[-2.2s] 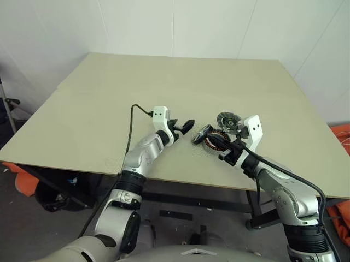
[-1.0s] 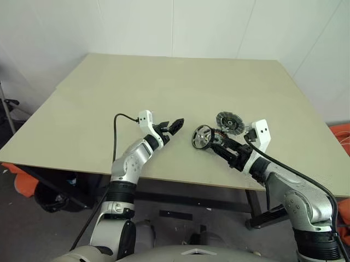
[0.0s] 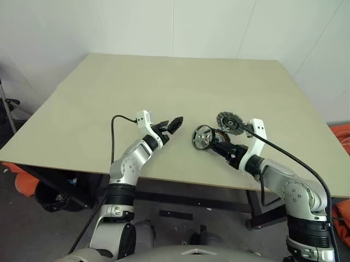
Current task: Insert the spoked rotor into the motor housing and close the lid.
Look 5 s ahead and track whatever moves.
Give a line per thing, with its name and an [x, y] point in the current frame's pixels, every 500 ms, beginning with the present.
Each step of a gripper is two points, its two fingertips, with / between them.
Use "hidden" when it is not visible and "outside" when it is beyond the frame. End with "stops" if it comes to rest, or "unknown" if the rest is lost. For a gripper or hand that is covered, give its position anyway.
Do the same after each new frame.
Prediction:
spoked rotor: [203, 137] [203, 137] [202, 137] [207, 135] [211, 135] [213, 136] [216, 135] [206, 134] [216, 132] [216, 133] [215, 135]
left gripper: [183, 116]/[169, 120] [183, 115]/[169, 119] [182, 114]/[168, 118] [180, 110]/[167, 114] [183, 125]/[166, 119] [192, 136]/[177, 128] [193, 138]/[178, 130] stops
right gripper: [209, 143]/[212, 142] [206, 139]/[210, 139] [208, 139]/[211, 140] [212, 137]/[214, 140] [217, 136]/[218, 140] [220, 136]/[221, 140] [222, 135]/[223, 139] [213, 135]/[215, 139] [223, 133]/[224, 137] stops

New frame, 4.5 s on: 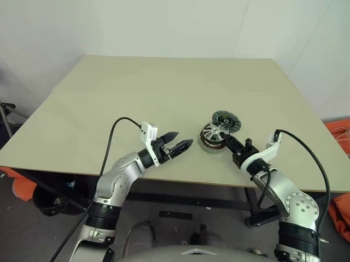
spoked rotor: [216, 133] [215, 135] [214, 137] [213, 139] [213, 139] [212, 139] [213, 139] [211, 138] stops
round grey motor lid: [227, 122] [227, 122] [226, 122] [226, 122] [226, 122] [225, 122] [225, 122] [224, 121] [223, 120] [218, 118] [219, 119]
right gripper: [222, 134]/[223, 138] [222, 133]/[223, 137] [222, 132]/[224, 136] [218, 131]/[220, 135] [212, 135]/[214, 135] [208, 141]/[211, 139] [203, 145]/[206, 134] [207, 154]/[212, 135] [211, 156]/[215, 138] [211, 147]/[213, 139] [211, 147]/[213, 141]

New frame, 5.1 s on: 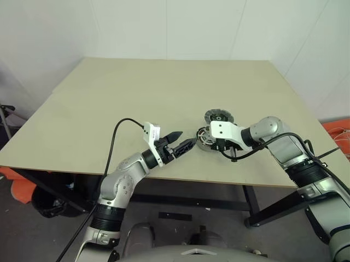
spoked rotor: [209, 137] [210, 137] [210, 137] [210, 138] [209, 138] [208, 137] [210, 137] [215, 140] [203, 139] [196, 139] [194, 138]
round motor housing: [209, 139] [210, 139] [210, 139] [210, 139] [209, 139] [208, 139] [210, 139] [214, 142] [203, 141] [196, 141] [194, 140]
round grey motor lid: [219, 119] [220, 120] [219, 120] [220, 120] [219, 120] [218, 120] [223, 121] [235, 124] [221, 128] hidden hidden
right gripper: [211, 147]/[213, 141] [207, 145]/[209, 141] [210, 142]/[212, 137] [208, 150]/[210, 136] [209, 156]/[212, 136] [208, 151]/[211, 135] [208, 148]/[211, 133] [211, 149]/[214, 131] [194, 145]/[202, 130] [187, 145]/[193, 130] [184, 118]/[195, 106]

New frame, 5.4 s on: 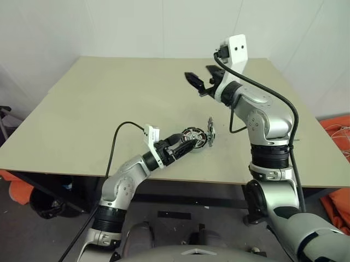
round grey motor lid: [211, 132] [210, 132] [209, 132] [200, 133] [193, 134] [192, 137] stops
left gripper: [197, 140]/[183, 134] [195, 138]/[182, 132] [183, 148]/[170, 140] [181, 149]/[172, 144] stops
right gripper: [185, 73]/[206, 66] [226, 101]/[234, 97] [218, 126]/[220, 125] [201, 127]/[202, 126] [190, 130]/[192, 129] [187, 132]/[189, 131] [189, 129]/[195, 123] [190, 136]/[200, 125] [187, 140]/[197, 126] [184, 143]/[194, 128] [185, 139]/[194, 127]

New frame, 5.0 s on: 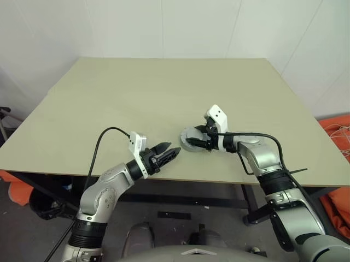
left gripper: [181, 147]/[172, 143] [180, 148]/[173, 144] [176, 146]/[176, 145] [176, 145]/[175, 145] [174, 140]/[173, 139] [177, 133]/[176, 132] [188, 134]/[187, 133] [190, 131]/[189, 130] [192, 131]/[190, 130] [193, 133]/[192, 131] [195, 134]/[194, 133]
right gripper: [185, 139]/[194, 127] [185, 138]/[195, 127] [185, 138]/[195, 127] [184, 138]/[194, 127] [184, 138]/[194, 127] [184, 139]/[194, 127] [184, 139]/[194, 127] [184, 139]/[194, 127] [185, 140]/[195, 128] [186, 145]/[198, 131] [188, 149]/[201, 133]

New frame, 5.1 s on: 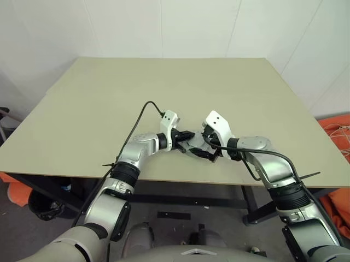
right gripper: [189, 150]/[202, 134] [188, 148]/[201, 133] [188, 146]/[200, 131] [189, 147]/[202, 132] [199, 152]/[213, 137] [210, 144]/[227, 139] [209, 141]/[223, 143] [207, 138]/[219, 146] [206, 136]/[215, 149] [202, 136]/[211, 151] [198, 133]/[206, 153]

